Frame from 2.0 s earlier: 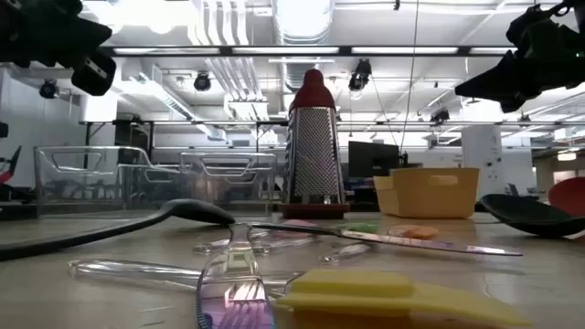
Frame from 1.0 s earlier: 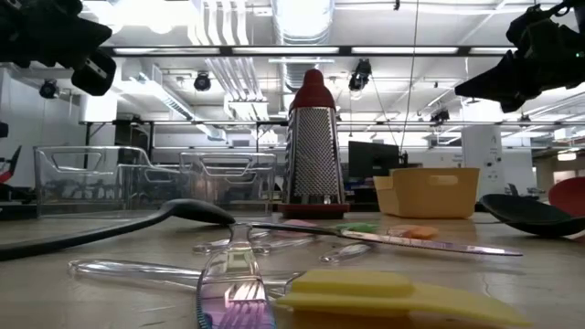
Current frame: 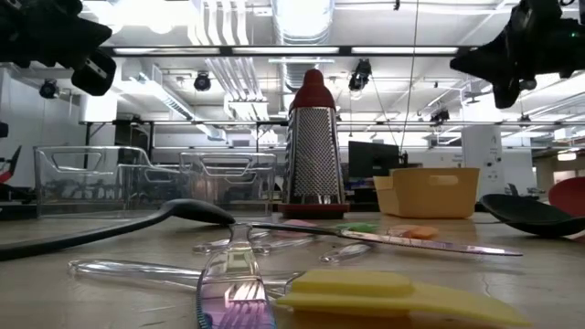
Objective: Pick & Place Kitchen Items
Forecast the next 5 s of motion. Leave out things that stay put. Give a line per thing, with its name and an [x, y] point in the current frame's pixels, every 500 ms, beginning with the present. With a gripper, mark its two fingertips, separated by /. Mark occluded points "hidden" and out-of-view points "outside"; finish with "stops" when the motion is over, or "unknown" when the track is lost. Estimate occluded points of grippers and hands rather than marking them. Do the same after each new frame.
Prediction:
iridescent table knife 1: [550, 225] [550, 225] [550, 225] [550, 225] [550, 225] [550, 225] [550, 225] [550, 225] hidden [539, 148] [481, 126]
robot's right gripper: [449, 63]/[449, 63] [443, 27]/[443, 27] [488, 57]/[478, 72] outside outside outside outside outside outside outside/[581, 182] [461, 132]/[459, 130]

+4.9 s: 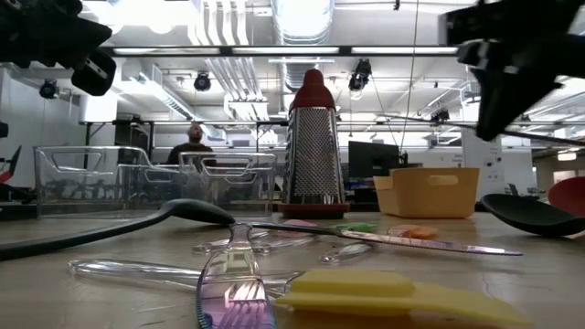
iridescent table knife 1: [487, 130] [454, 112] [430, 112] [424, 141] [418, 170] [415, 190] stops
robot's right gripper: [480, 138]/[477, 136] [441, 116]/[443, 115] [418, 114]/[422, 113] [412, 149]/[417, 148] [413, 178]/[417, 178] [415, 187]/[420, 185] [402, 155]/[410, 153] [405, 133]/[407, 134] [448, 104]/[436, 113] outside/[547, 72] outside

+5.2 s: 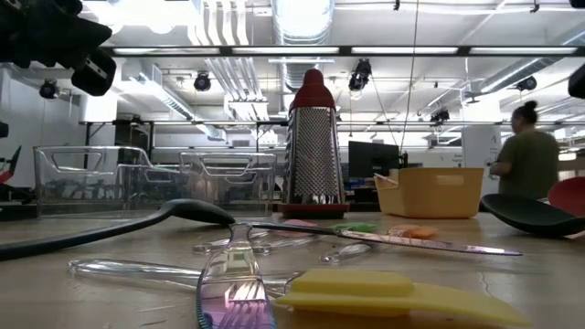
iridescent table knife 2: hidden hidden hidden hidden hidden hidden hidden [419, 86] [402, 108] [399, 113] [400, 116]
robot's right gripper: outside outside outside outside outside outside [522, 112]/[515, 112] [413, 100]/[415, 101] [400, 119]/[402, 118] [397, 122]/[399, 122] [399, 126]/[401, 125]

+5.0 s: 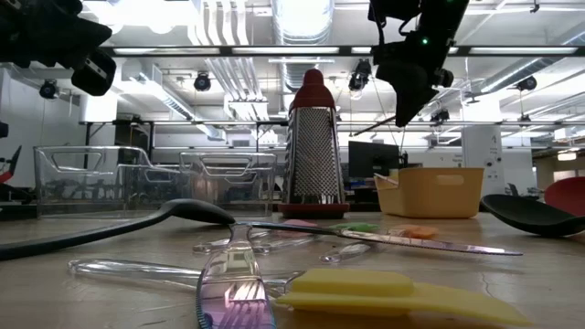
iridescent table knife 2: [400, 116] [407, 133] [410, 156] [415, 168] [418, 179] [418, 189] stops
robot's right gripper: [399, 126]/[401, 125] [403, 142]/[406, 141] [394, 169]/[398, 169] [405, 183]/[410, 182] [403, 178]/[405, 178] [402, 177]/[410, 176] [392, 175]/[397, 175] [376, 147]/[381, 150] [347, 115]/[352, 125] [316, 155]/[321, 160] [313, 195]/[319, 194]

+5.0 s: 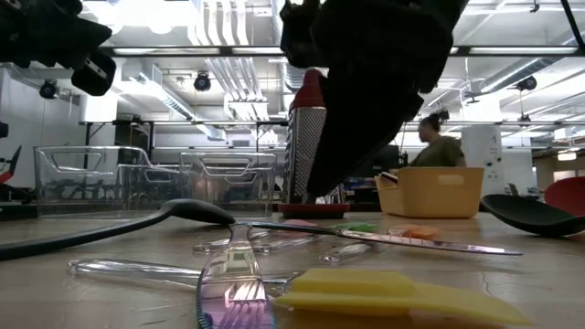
iridescent table knife 3: [378, 238] [378, 238] [378, 238] [356, 234] [357, 218] [358, 201] [370, 160] [389, 105] [401, 68] [403, 70] [409, 105]
iridescent table knife 4: [235, 284] [235, 284] [235, 284] [236, 292] [246, 293] [257, 294] stops
robot's right gripper: [313, 195]/[319, 194] [315, 215]/[325, 212] [319, 242]/[329, 235] [325, 241]/[328, 239] [325, 237]/[327, 235] [330, 213]/[332, 211] [350, 177]/[352, 176] [383, 105]/[386, 105] [399, 67]/[402, 68] [392, 72]/[395, 72] [406, 107]/[410, 106]

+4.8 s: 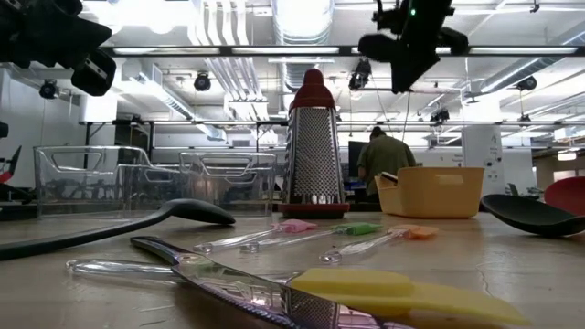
iridescent table knife 3: [405, 90] [416, 126] [421, 159] [421, 179] [419, 186] stops
robot's right gripper: [397, 92]/[400, 91] [411, 130]/[414, 129] [412, 164]/[416, 163] [414, 175]/[420, 173] [402, 167]/[405, 167] [363, 134]/[369, 134] [318, 84]/[325, 92] [253, 83]/[261, 94] [183, 142]/[212, 156] [161, 204]/[212, 207] [169, 232]/[215, 230]

